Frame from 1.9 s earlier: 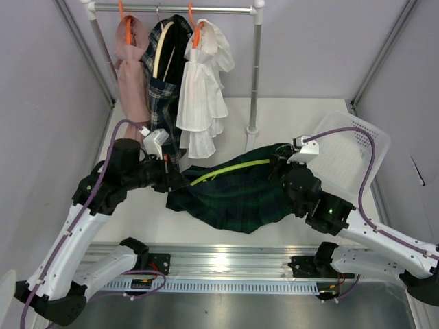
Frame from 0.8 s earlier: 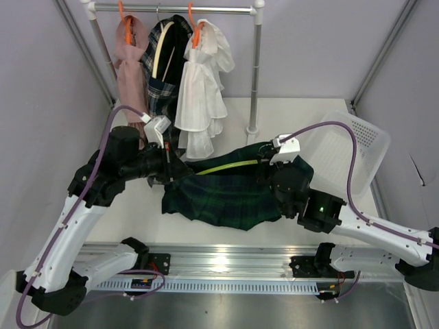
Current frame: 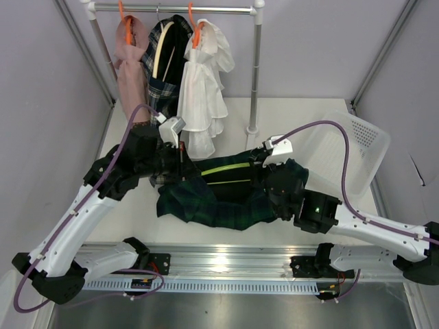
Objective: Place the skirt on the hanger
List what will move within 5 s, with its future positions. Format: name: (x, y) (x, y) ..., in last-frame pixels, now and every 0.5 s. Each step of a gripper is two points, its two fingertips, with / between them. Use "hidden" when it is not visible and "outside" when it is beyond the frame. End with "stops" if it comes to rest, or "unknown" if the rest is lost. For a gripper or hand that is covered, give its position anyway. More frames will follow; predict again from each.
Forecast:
dark green plaid skirt: (233, 191) (230, 195) (228, 199) (228, 200) (227, 202) (226, 202) (225, 202) (225, 203) (225, 201) (223, 199) (221, 197)
lime green hanger: (243, 172) (245, 176) (247, 180) (249, 181) (250, 181) (251, 179) (251, 178) (251, 179) (249, 176) (246, 171) (243, 166)
robot's left gripper: (200, 172)/(200, 172) (204, 178)/(204, 178) (209, 174)/(217, 180) (221, 176)/(230, 187) (234, 184)/(235, 186) (232, 183)/(233, 185) (231, 184)/(232, 185) (231, 184)/(232, 186) (230, 184)/(231, 185) (224, 179)/(225, 181) (221, 176)/(223, 178)
robot's right gripper: (251, 158)/(251, 158) (250, 160)/(250, 160) (249, 165)/(249, 165) (250, 165)/(250, 165) (251, 165)/(251, 165) (251, 163)/(264, 160) (277, 158)/(287, 159) (268, 162)/(276, 162) (285, 157)/(285, 157) (291, 156)/(291, 156) (289, 155)/(289, 155)

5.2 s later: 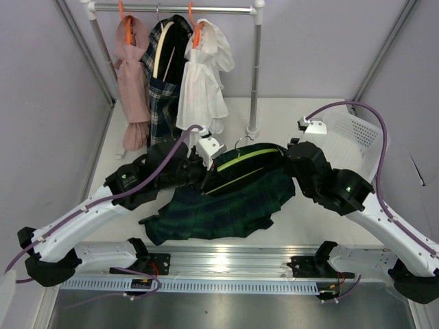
dark green plaid skirt: (220, 196) (215, 177) (208, 166) (201, 160) (216, 146) (216, 126) (219, 104) (225, 94) (230, 89) (230, 89) (226, 97)
lime green hanger: (241, 164) (227, 142) (217, 123) (213, 113) (219, 94) (216, 72) (215, 50) (221, 41) (224, 39) (226, 42) (226, 45)
robot's left gripper: (221, 173)/(222, 175) (212, 162)/(214, 163) (200, 135)/(202, 136) (198, 128)/(200, 128) (206, 110)/(209, 110) (205, 90)/(208, 90) (204, 68)/(206, 68) (215, 57)/(217, 58) (218, 55)/(220, 55) (220, 56)/(222, 56) (216, 48)/(231, 50)
robot's right gripper: (288, 155)/(291, 155) (283, 135)/(302, 138) (287, 113)/(307, 117) (293, 109)/(317, 115) (291, 112)/(315, 116) (292, 113)/(316, 117) (295, 116)/(319, 120) (292, 113)/(315, 117) (290, 115)/(313, 118) (289, 117)/(311, 120) (289, 118)/(311, 122)

